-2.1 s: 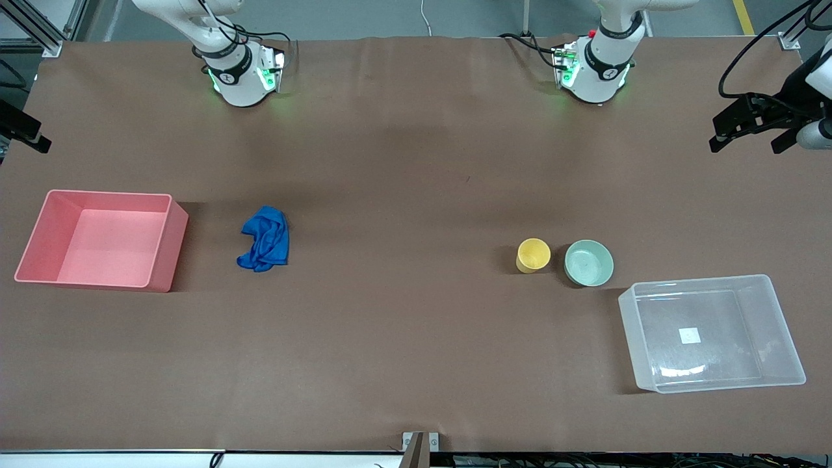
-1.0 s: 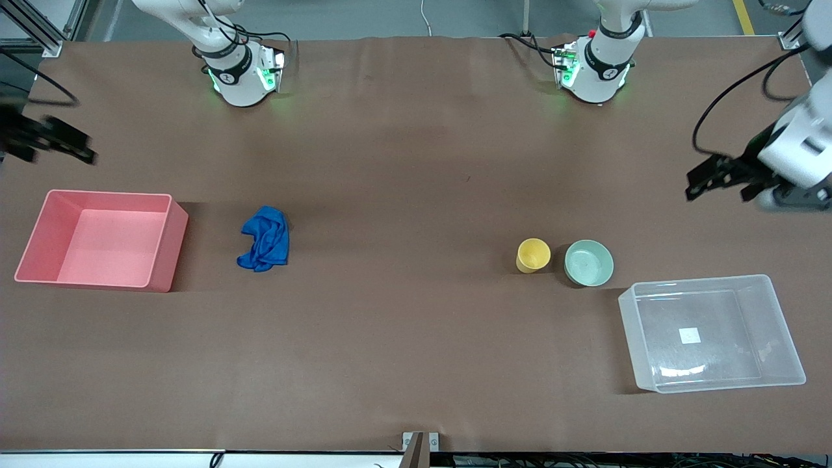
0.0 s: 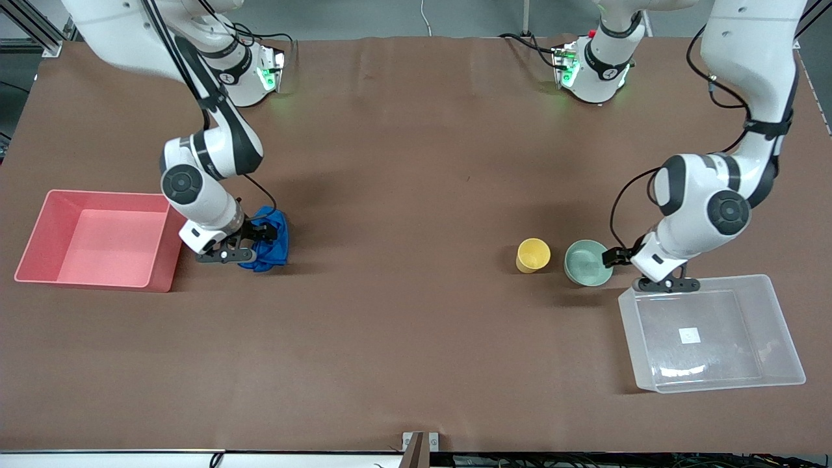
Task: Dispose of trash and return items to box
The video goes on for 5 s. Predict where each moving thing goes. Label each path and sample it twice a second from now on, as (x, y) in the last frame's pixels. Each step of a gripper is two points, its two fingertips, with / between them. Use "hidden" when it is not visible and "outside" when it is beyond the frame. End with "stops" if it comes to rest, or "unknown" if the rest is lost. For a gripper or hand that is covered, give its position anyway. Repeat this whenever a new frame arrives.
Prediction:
blue cloth: (265, 239) (265, 239) (259, 235) (216, 228) (130, 225) (111, 233) (134, 238) stops
green bowl: (589, 263) (589, 263) (588, 261) (595, 264) (631, 281) (680, 310) (690, 329) (673, 335) stops
robot's left gripper: (608, 265)/(643, 266) (593, 264)/(620, 264) (601, 265)/(606, 265) (607, 268)/(609, 268) (650, 285)/(652, 285) (703, 320)/(705, 321) (713, 340)/(714, 341) (691, 343)/(702, 345) (705, 330)/(746, 339) (649, 257)/(690, 265) (573, 226)/(609, 232)
robot's right gripper: (234, 243)/(269, 241) (247, 246)/(277, 246) (265, 245)/(272, 245) (227, 232)/(234, 233) (108, 231)/(115, 230) (112, 236)/(119, 235) (101, 235)/(131, 230) (49, 203)/(92, 207) outside/(35, 158) stops

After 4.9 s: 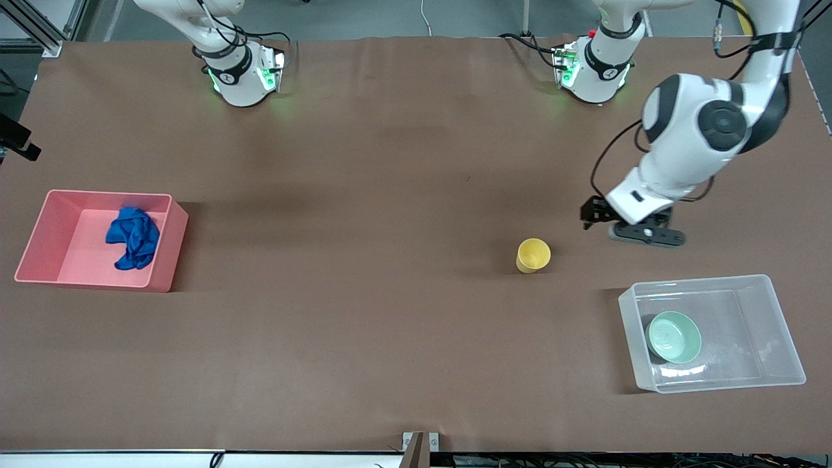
yellow cup: (533, 255) (533, 255) (532, 255) (540, 257) (593, 272) (660, 302) (681, 322) (681, 335) stops
robot's left gripper: (585, 227)/(623, 233) (552, 243)/(585, 250) (539, 252)/(565, 257) (543, 261)/(544, 261) (588, 277)/(589, 277) (688, 305)/(689, 305) (707, 336)/(708, 337) (696, 343)/(700, 343) (697, 339)/(728, 345) (697, 286)/(749, 296) (713, 212)/(774, 222)

